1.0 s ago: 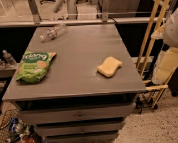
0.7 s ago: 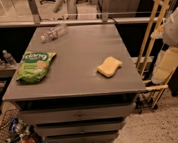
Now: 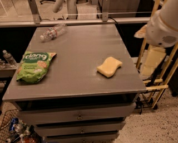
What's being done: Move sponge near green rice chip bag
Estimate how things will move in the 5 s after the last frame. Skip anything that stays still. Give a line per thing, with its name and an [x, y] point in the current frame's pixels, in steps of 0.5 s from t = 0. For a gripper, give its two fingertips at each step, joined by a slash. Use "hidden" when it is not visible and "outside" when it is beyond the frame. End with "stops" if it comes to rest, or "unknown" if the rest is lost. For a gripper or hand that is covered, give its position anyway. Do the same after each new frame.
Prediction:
yellow sponge: [109, 67] [109, 67] [109, 67] [109, 67] [109, 66] [107, 63] [103, 60] [100, 57] [86, 52] [70, 57] [63, 59]
robot gripper with yellow fingers: [134, 36]/[144, 78] [114, 42]/[128, 78] [103, 47]/[120, 78] [102, 53]/[117, 79] [103, 57]/[113, 76] [102, 57]/[111, 73] [99, 54]/[107, 70] [95, 51]/[103, 66] [81, 46]/[91, 61] [65, 51]/[76, 65] [57, 54]/[69, 67]

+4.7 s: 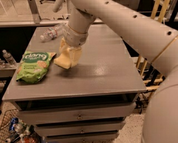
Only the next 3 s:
yellow sponge: [66, 58] [62, 60] [60, 60] [60, 61] [60, 64] stops
robot gripper with yellow fingers: [61, 53]/[72, 67] [56, 54]/[67, 68] [54, 55]/[66, 68] [52, 54]/[66, 69] [50, 51]/[69, 71] [52, 45]/[76, 70] [64, 42]/[86, 66]

